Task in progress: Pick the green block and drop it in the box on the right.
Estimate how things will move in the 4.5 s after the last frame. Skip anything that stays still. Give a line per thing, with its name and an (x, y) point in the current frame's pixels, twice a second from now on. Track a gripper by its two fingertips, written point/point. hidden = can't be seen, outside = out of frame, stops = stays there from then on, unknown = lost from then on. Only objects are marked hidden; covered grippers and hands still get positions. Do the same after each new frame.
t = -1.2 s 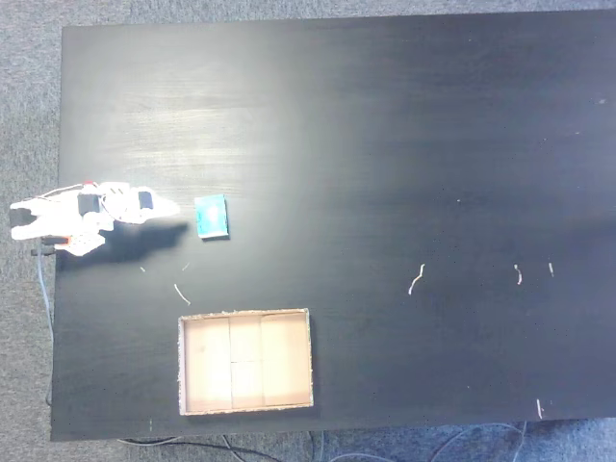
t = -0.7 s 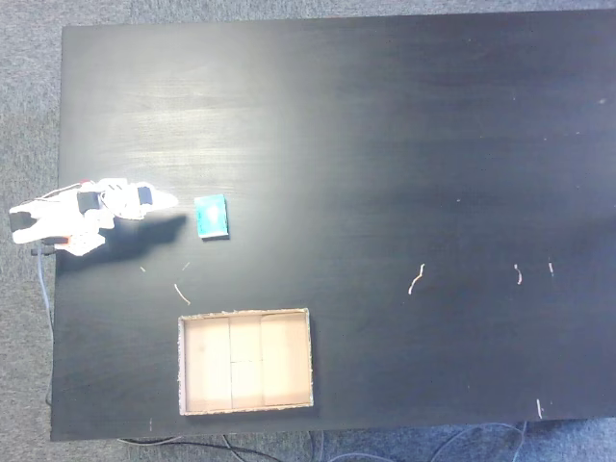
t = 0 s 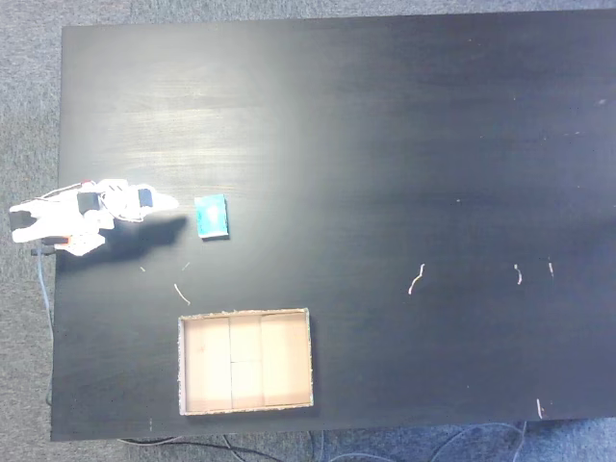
teal green block: (212, 217) (212, 217) (213, 218) (214, 227) (213, 233) (190, 279) (192, 340) (229, 343) (237, 342) (237, 342)
gripper: (183, 203)/(183, 203) (174, 203)/(153, 206) (201, 204)/(168, 212) (199, 216)/(177, 217) (202, 219)/(181, 219) (197, 249)/(177, 245) (203, 326)/(186, 315) (221, 323)/(187, 309) (192, 260)/(156, 252) (154, 219)/(150, 222)

